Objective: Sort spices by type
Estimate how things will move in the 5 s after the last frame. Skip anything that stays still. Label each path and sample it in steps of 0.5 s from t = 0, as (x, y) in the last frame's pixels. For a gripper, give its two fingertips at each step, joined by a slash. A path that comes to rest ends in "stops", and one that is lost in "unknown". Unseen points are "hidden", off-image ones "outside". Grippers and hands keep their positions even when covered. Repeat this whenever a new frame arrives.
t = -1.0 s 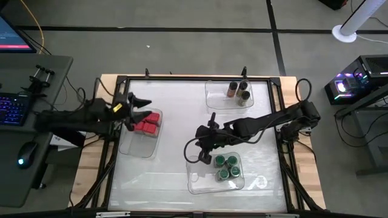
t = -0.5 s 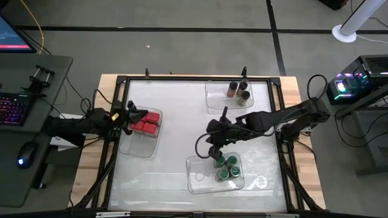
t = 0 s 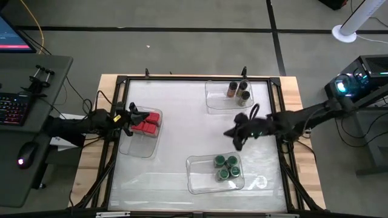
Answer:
robot's left gripper: (150, 114)/(150, 114) (150, 114)/(150, 114) (150, 114)/(150, 114) (150, 114)/(150, 114) (150, 115)/(150, 115) (152, 117)/(152, 117) (152, 114)/(152, 114) (153, 122)/(153, 122) stops
robot's right gripper: (223, 135)/(223, 135) (237, 117)/(237, 117) (242, 119)/(242, 119) (238, 125)/(238, 125) (239, 126)/(239, 126) (244, 121)/(244, 121) stops

